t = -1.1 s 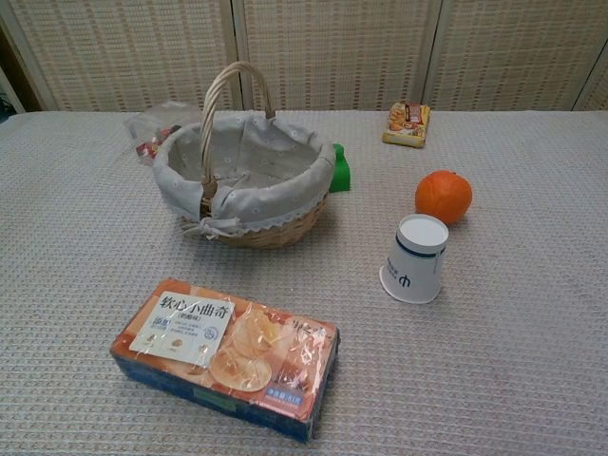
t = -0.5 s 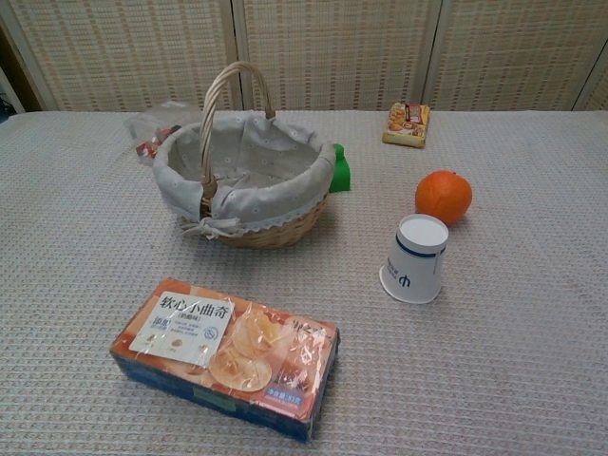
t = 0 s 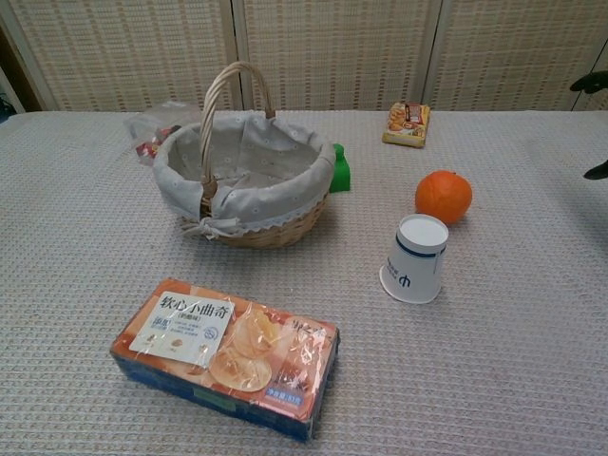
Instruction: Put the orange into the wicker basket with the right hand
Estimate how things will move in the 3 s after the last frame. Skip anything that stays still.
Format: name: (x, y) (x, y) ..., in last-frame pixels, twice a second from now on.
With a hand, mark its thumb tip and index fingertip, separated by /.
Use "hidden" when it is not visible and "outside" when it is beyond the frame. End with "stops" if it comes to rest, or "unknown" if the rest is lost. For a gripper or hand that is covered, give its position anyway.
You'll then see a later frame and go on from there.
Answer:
orange: (444, 197) (444, 197) (444, 197) (435, 185) (346, 105) (293, 131) (257, 202)
right robot hand: (586, 176)/(572, 88) (480, 199)/(467, 121) (445, 221)/(433, 165) (417, 208)/(412, 167) (322, 126)/(321, 85) (270, 153)/(266, 111) (299, 153)/(291, 55)

